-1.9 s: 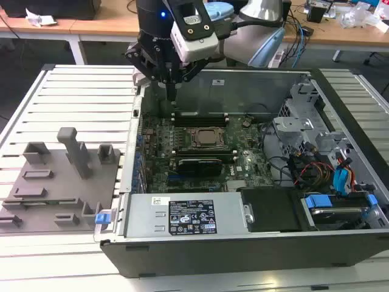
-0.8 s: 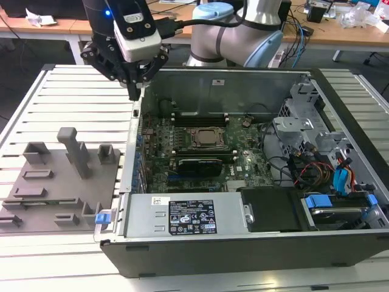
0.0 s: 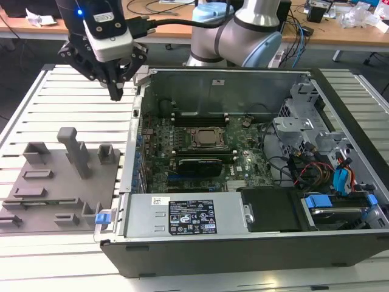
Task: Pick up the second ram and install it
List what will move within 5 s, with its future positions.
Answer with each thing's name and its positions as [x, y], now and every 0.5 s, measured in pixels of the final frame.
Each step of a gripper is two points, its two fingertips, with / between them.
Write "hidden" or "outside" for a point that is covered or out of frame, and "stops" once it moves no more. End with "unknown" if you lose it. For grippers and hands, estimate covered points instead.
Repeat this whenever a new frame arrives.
black two-finger gripper: [114, 100]/[118, 100] [100, 100]/[104, 100] [89, 100]/[93, 100] [74, 100]/[78, 100] [62, 100]/[66, 100] [46, 100]/[50, 100] [35, 100]/[38, 100] [24, 101]/[27, 101] [14, 101]/[18, 101] [11, 102]/[15, 102] [9, 106]/[12, 106]

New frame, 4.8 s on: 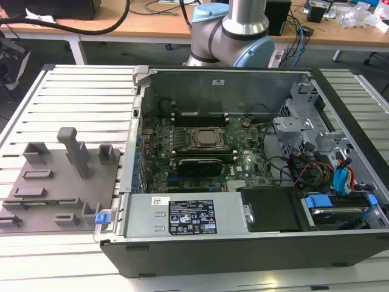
black two-finger gripper: [10, 103]/[14, 103] [6, 112]/[10, 111] [3, 118]/[6, 118] [2, 123]/[4, 122] [0, 127]/[2, 126] [0, 129]/[1, 127] [0, 130]/[1, 128] [0, 131]/[0, 129] [0, 131]/[0, 130] outside outside

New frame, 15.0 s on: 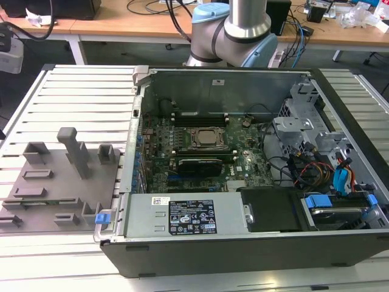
black two-finger gripper: [0, 151]/[4, 139] [0, 155]/[7, 142] [0, 159]/[9, 145] [0, 162]/[11, 148] [1, 164]/[12, 149] [3, 166]/[14, 151] [4, 167]/[15, 153] [5, 168]/[16, 154] [7, 170]/[17, 155] stops

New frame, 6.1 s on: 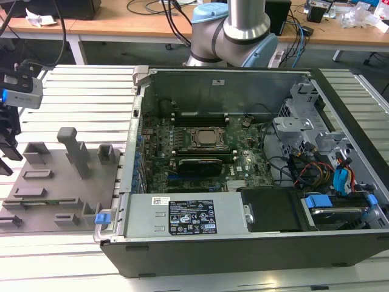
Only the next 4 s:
black two-finger gripper: [10, 174]/[21, 159] [12, 175]/[22, 161] [14, 178]/[24, 163] [15, 180]/[25, 165] [17, 181]/[27, 167] [20, 184]/[29, 170] [24, 188]/[32, 174] [25, 189]/[34, 175] [28, 191]/[36, 177]

